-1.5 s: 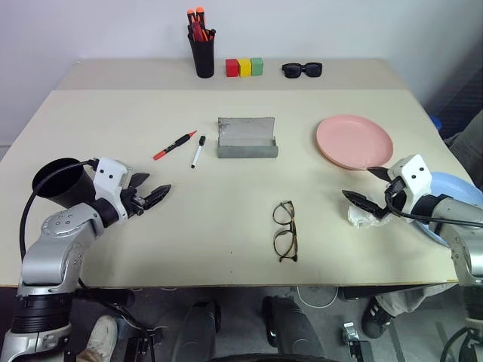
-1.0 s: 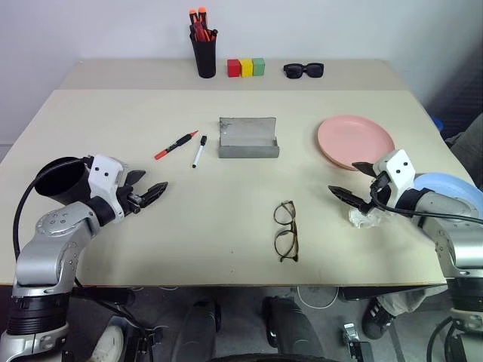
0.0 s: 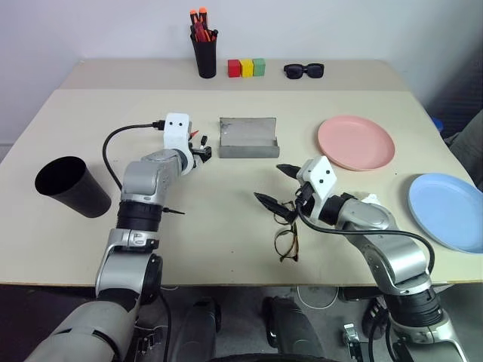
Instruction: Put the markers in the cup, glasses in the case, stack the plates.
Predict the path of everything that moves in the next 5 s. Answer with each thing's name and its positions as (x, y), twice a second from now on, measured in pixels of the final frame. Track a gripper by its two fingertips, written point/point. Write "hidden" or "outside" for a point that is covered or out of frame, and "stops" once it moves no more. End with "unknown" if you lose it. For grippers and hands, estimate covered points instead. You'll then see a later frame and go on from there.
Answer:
white marker with black cap: (199, 152) hidden hidden (41, 91) (25, 147) (52, 165) (78, 184) stops
red and black marker: (175, 145) hidden hidden (175, 145) (175, 145) (175, 145) (175, 145) (175, 145) (176, 146) (77, 42) (7, 133)
left gripper: (189, 145)/(211, 149) (186, 122)/(200, 123) (184, 99)/(190, 97) (43, 95)/(49, 95) (24, 146)/(30, 145) (58, 138)/(78, 135) (109, 97)/(167, 92) (157, 146)/(183, 146) (171, 140)/(177, 140) (78, 53)/(85, 51) (8, 137)/(15, 134)
right gripper: (276, 166)/(254, 193) (272, 169)/(250, 197) (268, 173)/(247, 201) (260, 167)/(240, 195) (243, 162)/(226, 194) (233, 160)/(216, 193) (234, 156)/(215, 189) (239, 157)/(219, 187) (240, 158)/(220, 188) (239, 160)/(220, 192) (226, 161)/(212, 199)

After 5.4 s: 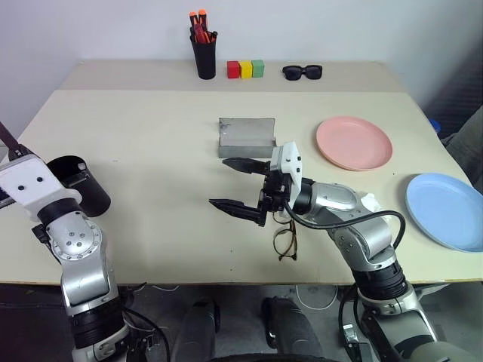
red and black marker: (10, 141) (75, 176) stops
grey glasses case: (247, 138) (247, 138) (247, 138) (247, 138) (240, 137) (245, 142) (248, 145) (247, 148) (246, 151) (237, 169) (234, 181)
left gripper: (14, 146)/(20, 144) (0, 159)/(45, 140) (165, 92)/(202, 104) (241, 127)/(254, 148) (243, 147)/(247, 153) (225, 175)/(227, 179) (222, 186)/(224, 190) (226, 179)/(229, 183) (230, 171)/(234, 176) (224, 185)/(228, 193) (226, 199)/(230, 215)
right gripper: (222, 161)/(208, 200) (223, 161)/(209, 199) (245, 152)/(228, 186) (316, 169)/(296, 199) (321, 175)/(298, 204) (313, 174)/(292, 205) (305, 175)/(285, 206) (304, 175)/(283, 206) (303, 176)/(282, 207) (301, 186)/(280, 212) (301, 201)/(280, 219)

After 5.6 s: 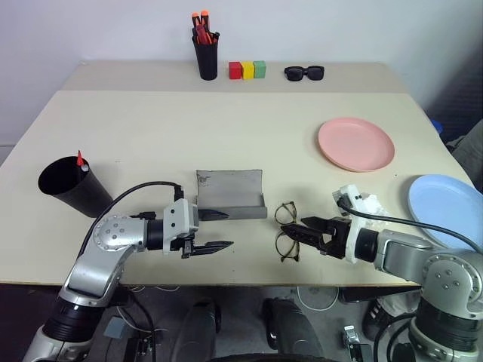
grey glasses case: (230, 195) (228, 196) (226, 196) (225, 197) (225, 197) (225, 197) (227, 199) (224, 208) (223, 218) (222, 228) (221, 232)
tortoiseshell eyeglasses: (286, 231) (282, 212) (276, 189) (252, 173) (235, 191) (227, 201) (230, 203) (227, 210) (226, 216) hidden hidden
left gripper: (229, 216)/(234, 242) (215, 213)/(222, 237) (199, 209)/(209, 230) (182, 206)/(195, 225) (178, 203)/(191, 221) (183, 190)/(195, 205) (203, 157)/(206, 159) (212, 174)/(215, 176) (220, 189)/(222, 192) (220, 204)/(221, 208) (217, 219)/(218, 223)
right gripper: (300, 219)/(280, 227) (289, 208)/(275, 213) (278, 188)/(272, 193) (250, 174)/(248, 179) (235, 190)/(233, 197) (230, 190)/(226, 207) (250, 168)/(244, 192) (267, 172)/(259, 196) (277, 173)/(267, 198) (274, 173)/(264, 198) (279, 169)/(268, 192)

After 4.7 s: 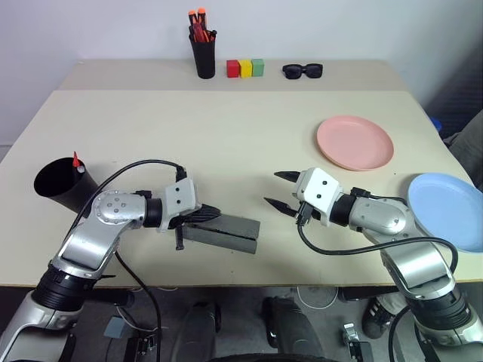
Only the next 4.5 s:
pink plate: (354, 142) (354, 142) (360, 138) (400, 141) (447, 172) (457, 210) stops
crumpled white tissue: hidden (368, 210) (368, 210) (368, 210) (368, 210) (368, 210) (387, 203) (433, 186) (454, 208) hidden
left gripper: (220, 210)/(221, 214) (219, 217)/(220, 220) (228, 204)/(230, 207) (253, 201)/(254, 204) (287, 209)/(288, 213) (300, 216)/(301, 220) (295, 212)/(296, 215) (295, 209)/(295, 213) (285, 199)/(286, 203) (222, 175)/(224, 178)
right gripper: (273, 173)/(263, 198) (292, 163)/(281, 185) (338, 156)/(331, 166) (394, 163)/(391, 168) (443, 189)/(438, 196) (422, 207)/(409, 222) (393, 194)/(374, 215) (438, 185)/(426, 197) (459, 195)/(436, 207) (391, 163)/(361, 185)

